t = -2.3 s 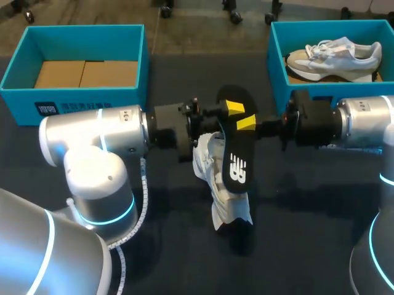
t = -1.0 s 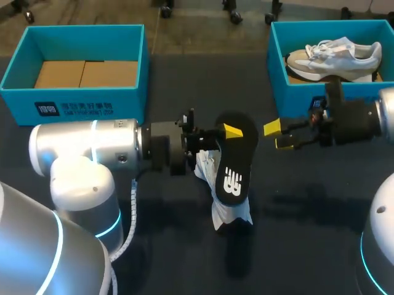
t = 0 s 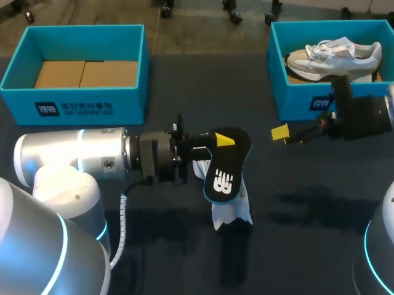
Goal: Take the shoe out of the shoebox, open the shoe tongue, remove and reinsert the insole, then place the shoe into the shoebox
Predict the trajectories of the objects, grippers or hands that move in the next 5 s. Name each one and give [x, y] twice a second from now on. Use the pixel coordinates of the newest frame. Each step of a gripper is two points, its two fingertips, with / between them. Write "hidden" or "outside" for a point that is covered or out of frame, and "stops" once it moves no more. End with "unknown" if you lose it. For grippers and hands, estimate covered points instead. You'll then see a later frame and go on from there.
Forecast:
black insole: [228, 164] [227, 164] [224, 163] [219, 167] [220, 172] [221, 174] [219, 175] [218, 174] [216, 173] stops
robot's left gripper: [234, 145]/[234, 146] [234, 145]/[234, 146] [235, 148]/[235, 150] [227, 154]/[227, 156] [228, 164]/[228, 165] [227, 164]/[227, 165] [225, 163]/[225, 165] [224, 163]/[224, 164] [223, 161]/[223, 162] stops
robot's right gripper: [273, 137]/[284, 140] [274, 139]/[285, 138] [283, 151]/[287, 132] [286, 155]/[286, 129] [289, 161]/[286, 132] [290, 167]/[285, 134] [278, 173]/[272, 139] [276, 173]/[271, 141] [274, 175]/[270, 142] [269, 179]/[264, 146] [267, 178]/[263, 146]

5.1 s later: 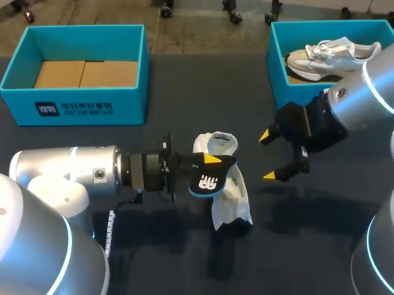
black insole: [214, 174] [217, 175] [221, 177] [225, 178] [228, 183] [228, 188] [228, 189] [229, 188] [230, 188] stops
robot's left gripper: [221, 163]/[221, 165] [221, 163]/[221, 164] [222, 170]/[222, 171] [232, 172]/[232, 173] [236, 175]/[236, 176] [235, 184]/[235, 185] [234, 186]/[234, 187] [233, 184]/[233, 185] [233, 183]/[233, 184] [236, 171]/[237, 187] [235, 170]/[235, 185]

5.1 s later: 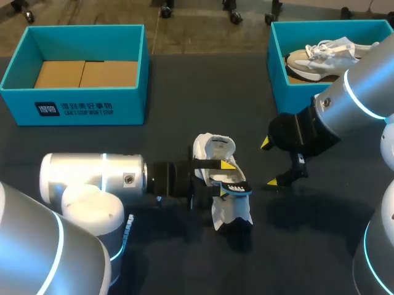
black insole: [233, 187] [232, 189] [230, 185] [228, 182] [230, 181] stops
robot's left gripper: [234, 171]/[234, 185] [227, 175]/[227, 188] [225, 184]/[225, 185] [224, 181]/[224, 184] [231, 177]/[230, 185] [230, 186]/[230, 186] [232, 181]/[232, 184] [231, 178]/[230, 189] [227, 186]/[227, 187] [230, 184]/[230, 184] [233, 174]/[231, 188]

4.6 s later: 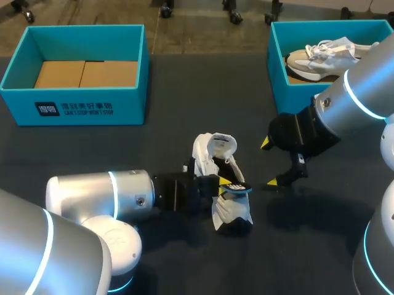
robot's left gripper: [229, 184]/[229, 184] [232, 174]/[231, 188] [231, 187]/[231, 187] [227, 185]/[227, 185] [232, 176]/[231, 187] [230, 186]/[230, 188] [228, 182]/[227, 187] [230, 177]/[229, 186] [231, 189]/[231, 190] [232, 167]/[229, 192] [226, 157]/[218, 192]

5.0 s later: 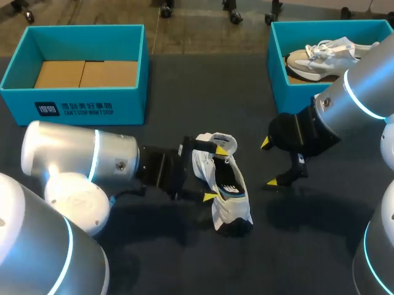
robot's left gripper: [226, 157]/[218, 192] [221, 149]/[206, 182] [219, 143]/[196, 171] [224, 141]/[195, 164] [222, 138]/[190, 157] [224, 138]/[191, 156] [224, 140]/[190, 157] [232, 150]/[196, 159] [228, 156]/[215, 158] [228, 171]/[228, 171] [229, 181]/[229, 181]
robot's right gripper: [271, 183]/[265, 151] [271, 183]/[265, 151] [271, 183]/[265, 151] [277, 178]/[272, 146] [299, 169]/[292, 137] [320, 160]/[309, 128] [322, 153]/[313, 122] stops

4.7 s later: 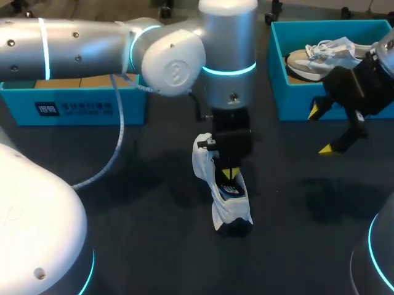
robot's left gripper: [229, 176]/[229, 176] [227, 187]/[227, 187] [233, 189]/[233, 189] [233, 203]/[233, 203] [229, 196]/[229, 196] [229, 200]/[229, 200] [228, 180]/[228, 180] [235, 173]/[216, 179] [239, 169]/[208, 178] [236, 151]/[205, 158] [231, 139]/[207, 144]

